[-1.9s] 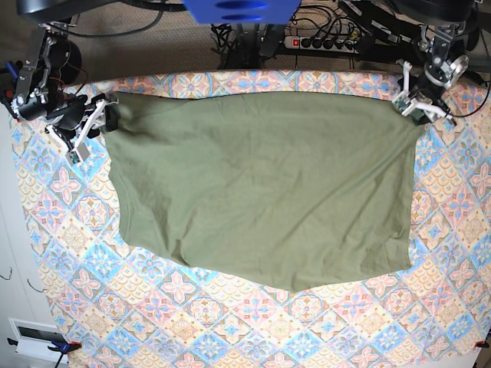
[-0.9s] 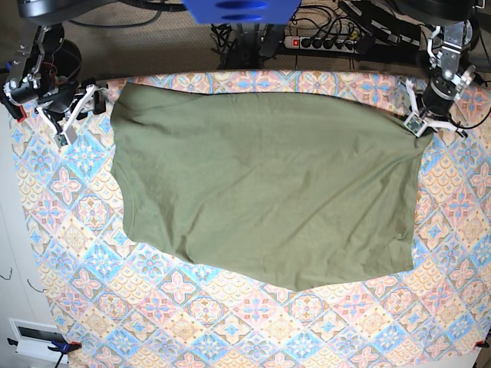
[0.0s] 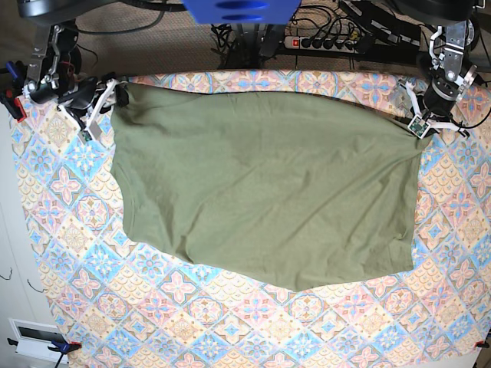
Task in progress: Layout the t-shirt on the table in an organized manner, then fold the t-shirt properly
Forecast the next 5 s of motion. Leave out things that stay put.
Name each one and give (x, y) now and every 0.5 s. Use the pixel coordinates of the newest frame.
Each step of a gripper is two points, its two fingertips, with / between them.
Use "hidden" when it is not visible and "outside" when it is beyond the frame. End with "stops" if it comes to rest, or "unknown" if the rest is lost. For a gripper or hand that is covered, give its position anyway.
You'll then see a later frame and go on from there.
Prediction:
olive green t-shirt: (269, 182) (269, 182) (267, 182) (266, 191) (266, 188) (266, 186) (265, 185) (265, 192) (252, 245) (246, 304) (251, 347)
robot's left gripper: (424, 135)/(423, 134) (424, 135)/(423, 134) (422, 150)/(420, 149) (428, 167)/(426, 167) (426, 166)/(425, 165) (425, 160)/(424, 159) (425, 161)/(424, 160) (432, 179)/(431, 179) (446, 272)/(444, 271) outside/(428, 366) outside
robot's right gripper: (126, 94)/(111, 99) (143, 110)/(143, 110) (111, 111)/(110, 111) (102, 130)/(101, 130) (123, 115)/(115, 117) (135, 111)/(114, 115) (145, 109)/(137, 111) (109, 138)/(108, 139) (48, 211)/(47, 211) (48, 357)/(47, 357) outside

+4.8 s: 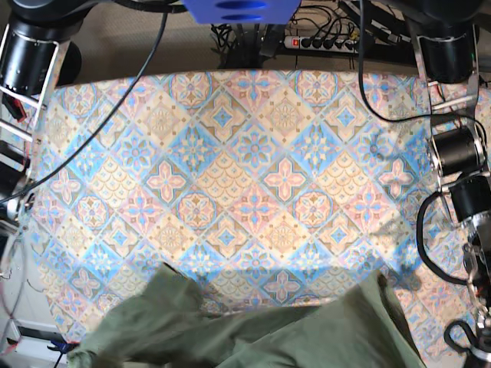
olive green t-shirt: (249, 347) (253, 349) (252, 327) (245, 295) (227, 247) (231, 204) (237, 176) (239, 166) (235, 164) stops
robot's left gripper: outside outside outside (438, 326)/(437, 325) (450, 247)/(448, 246) (436, 151)/(434, 150) (427, 100)/(426, 99) (433, 110)/(432, 109) (425, 101)/(424, 100) (420, 94)/(419, 92) (416, 87)/(415, 86)
robot's right gripper: outside outside outside (54, 306)/(53, 306) (39, 229)/(38, 230) (69, 140)/(68, 140) (78, 99)/(77, 100) (61, 101)/(60, 101) (74, 75)/(73, 76) (87, 93)/(86, 93) (91, 79)/(79, 81)

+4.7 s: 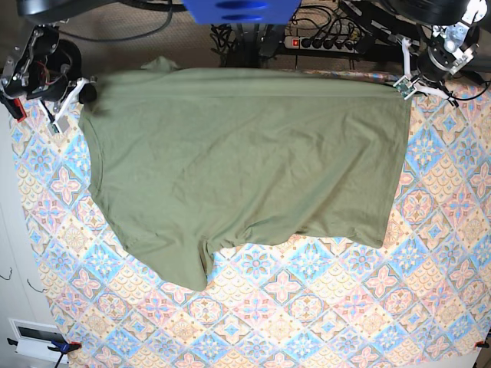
olive green t-shirt: (236, 163) (237, 160) (237, 159) (237, 159) (237, 159) (237, 158) (237, 158) (236, 159) (233, 160) (229, 163) (226, 166)
robot's left gripper: (416, 88)/(415, 87) (417, 88)/(416, 87) (416, 90)/(415, 89) (416, 90)/(415, 89) (416, 90)/(415, 89) (416, 90)/(415, 89) (416, 90)/(415, 89) (415, 93)/(414, 92) (421, 109)/(420, 108) (412, 120)/(411, 119) (395, 128)/(394, 127)
robot's right gripper: (93, 85)/(91, 85) (91, 73)/(79, 75) (92, 64)/(88, 64) (115, 56)/(104, 57) (115, 65)/(103, 65) (118, 68)/(99, 69) (108, 64)/(108, 64) (92, 69)/(91, 69) (80, 77)/(79, 77) (71, 84)/(70, 84) (69, 99)/(69, 99)

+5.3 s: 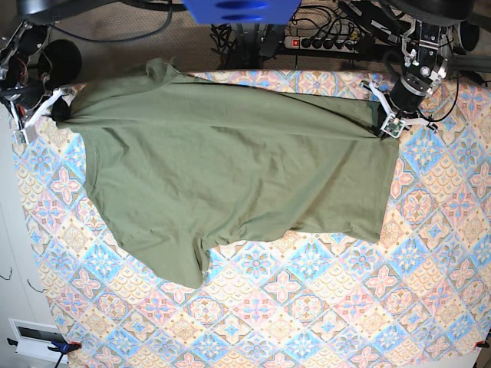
robot's right gripper: (68, 110)/(68, 110) (88, 124)/(87, 124) (66, 94)/(54, 94) (93, 80)/(81, 82) (108, 85)/(96, 87) (108, 88)/(96, 90) (99, 85)/(88, 86) (105, 80)/(92, 82) (115, 82)/(111, 83) (100, 85)/(99, 85) (98, 122)/(97, 122)

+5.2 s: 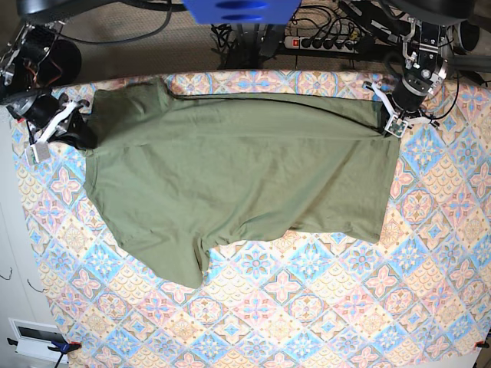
robot's left gripper: (390, 131)/(389, 130) (390, 131)/(389, 130) (389, 133)/(388, 132) (404, 130)/(385, 121) (403, 128)/(387, 120) (403, 128)/(387, 120) (403, 129)/(386, 120) (404, 129)/(387, 121) (405, 129)/(388, 121) (415, 144)/(398, 140) (418, 213)/(401, 213)
robot's right gripper: (96, 140)/(95, 140) (90, 154)/(89, 154) (98, 145)/(87, 146) (110, 113)/(97, 117) (105, 94)/(92, 96) (104, 95)/(104, 95) (108, 171)/(107, 171) (109, 129)/(108, 129) (92, 115)/(89, 116) (84, 116)/(65, 120) (102, 144)/(83, 148)

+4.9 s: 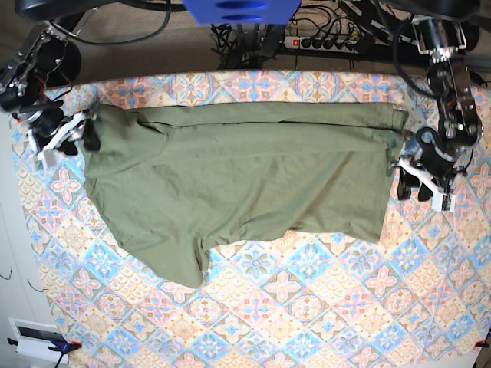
olive green t-shirt: (233, 177) (234, 177) (236, 177) (239, 177) (243, 176) (246, 176) (246, 176) (247, 175) (247, 177) (243, 186) (240, 196)
robot's left gripper: (417, 197)/(400, 195) (411, 227)/(397, 232) (379, 221)/(365, 225) (365, 221)/(364, 221) (394, 219)/(393, 219) (399, 212)/(398, 212) (398, 212)/(397, 212) (398, 208)/(397, 209) (397, 209)/(396, 209) (388, 245)/(387, 245) (387, 241)/(386, 241)
robot's right gripper: (102, 137)/(83, 141) (109, 180)/(91, 183) (112, 186)/(94, 190) (106, 189)/(87, 193) (127, 224)/(109, 230) (145, 217)/(127, 224) (149, 236)/(132, 240) (151, 232)/(136, 235) (155, 233)/(154, 233) (140, 234)/(140, 234) (109, 233)/(109, 234)

